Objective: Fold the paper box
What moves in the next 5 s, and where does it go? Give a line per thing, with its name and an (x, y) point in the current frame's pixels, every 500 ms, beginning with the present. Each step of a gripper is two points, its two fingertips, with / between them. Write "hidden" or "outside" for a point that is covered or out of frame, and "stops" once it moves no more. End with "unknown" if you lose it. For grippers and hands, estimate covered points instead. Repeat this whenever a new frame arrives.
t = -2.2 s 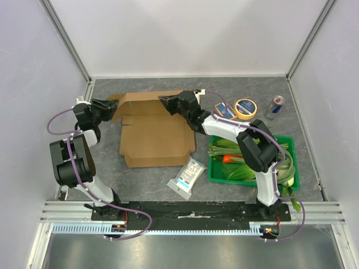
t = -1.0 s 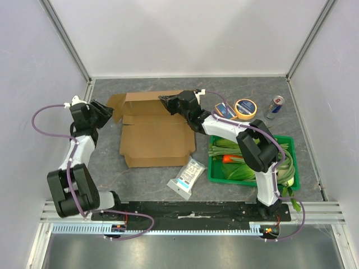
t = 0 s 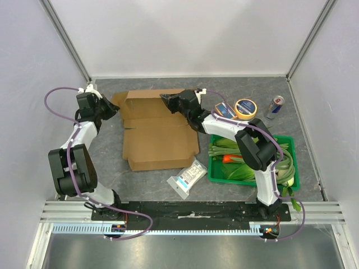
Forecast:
brown cardboard box: (157, 128) (158, 129) (159, 127) (161, 130) (161, 131) (161, 131) (162, 131) (162, 131) (162, 130) stops
robot's left gripper: (119, 108)/(119, 108) (122, 109)/(122, 109) (129, 108)/(129, 108) (134, 116)/(135, 116) (117, 114)/(124, 110) (116, 122)/(121, 117) (131, 117)/(138, 114) (130, 112)/(136, 111) (131, 111)/(136, 110) (135, 109)/(135, 109) (134, 109)/(134, 109)

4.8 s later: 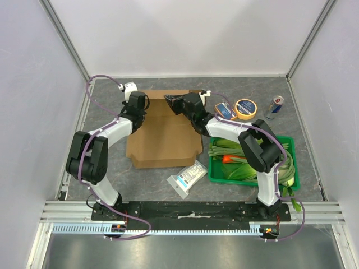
brown cardboard box: (165, 129) (163, 129) (160, 131) (161, 130) (161, 129) (161, 130) (161, 130) (161, 130) (161, 129) (161, 129) (156, 129)
robot's left gripper: (135, 109)/(135, 109) (131, 111)/(134, 110) (122, 113)/(133, 110) (129, 116)/(134, 114) (133, 112)/(134, 112) (114, 119)/(126, 113) (124, 108)/(131, 100) (124, 105)/(131, 98) (134, 124)/(144, 119) (155, 140)/(161, 136) (143, 141)/(147, 134)
robot's right gripper: (165, 97)/(165, 97) (164, 98)/(164, 98) (161, 99)/(161, 99) (161, 99)/(161, 99) (164, 97)/(164, 97) (161, 99)/(162, 102) (158, 102)/(166, 111) (183, 99)/(197, 96) (189, 123)/(199, 119) (192, 123)/(201, 120) (189, 123)/(194, 121)

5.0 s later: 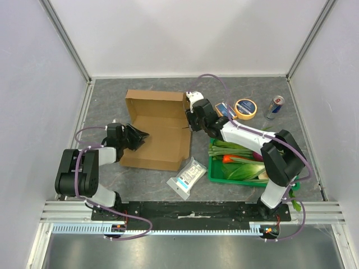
robot's left gripper: (144, 141)/(148, 134) (155, 135)/(157, 133) (158, 140)/(158, 140) (158, 140)/(158, 140) (158, 139)/(158, 139) (159, 140)/(159, 140) (142, 124)/(148, 117) (116, 122)/(130, 118) (120, 116)/(131, 115) (123, 111)/(127, 111) (125, 110)/(125, 110)
robot's right gripper: (189, 123)/(195, 121) (194, 118)/(194, 118) (195, 120)/(195, 120) (195, 121)/(195, 121) (184, 120)/(184, 120) (179, 120)/(179, 120) (183, 123)/(186, 123) (193, 116)/(200, 113) (198, 117)/(206, 114) (197, 112)/(207, 105) (189, 106)/(192, 96)

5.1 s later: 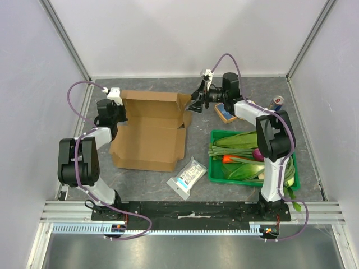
brown cardboard box: (150, 131) (147, 134) (145, 134) (145, 133) (150, 130) (151, 131) (156, 130) (158, 127) (159, 126) (159, 128) (157, 131)
robot's left gripper: (125, 110)/(125, 110) (126, 110)/(126, 110) (124, 110)/(124, 110) (125, 111)/(125, 111) (128, 109)/(128, 109) (128, 111)/(128, 111) (131, 112)/(131, 112) stops
robot's right gripper: (185, 109)/(188, 99) (177, 117)/(182, 109) (178, 120)/(187, 111) (171, 116)/(182, 112) (175, 107)/(182, 106) (173, 110)/(179, 109) (178, 110)/(185, 108) (181, 108)/(181, 107) (180, 107)/(184, 106) (176, 114)/(184, 110) (181, 111)/(183, 111)

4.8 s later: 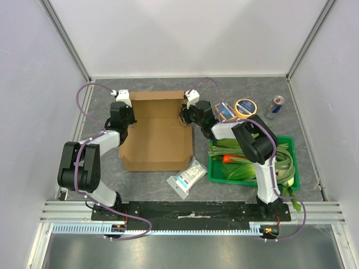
robot's right gripper: (178, 114)/(183, 111) (176, 113)/(184, 110) (183, 115)/(188, 113) (184, 110)/(184, 110) (188, 118)/(202, 114) (184, 115)/(195, 110) (180, 117)/(187, 115) (186, 117)/(186, 117) (182, 118)/(193, 115) (185, 105)/(193, 102) (184, 100)/(184, 100)

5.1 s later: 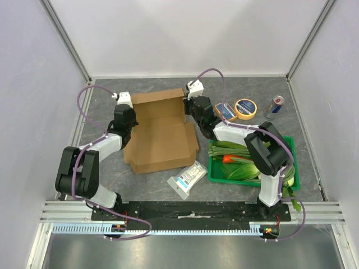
brown cardboard box: (160, 131) (159, 132) (159, 132) (159, 131) (158, 131) (159, 128) (163, 120) (163, 120) (163, 120) (164, 117) (164, 116)
robot's left gripper: (130, 115)/(133, 115) (119, 125)/(132, 120) (118, 110)/(125, 103) (126, 107)/(128, 104) (121, 109)/(126, 103) (109, 107)/(116, 103) (144, 134)/(153, 135) (134, 154)/(144, 142) (141, 163)/(145, 153) (144, 152)/(144, 150) (140, 137)/(140, 137)
robot's right gripper: (184, 99)/(184, 99) (184, 106)/(198, 100) (184, 90)/(195, 89) (181, 95)/(185, 95) (176, 91)/(178, 91) (185, 88)/(199, 89) (203, 107)/(220, 106) (203, 105)/(220, 102) (202, 111)/(218, 108) (200, 110)/(216, 106) (188, 101)/(198, 99)

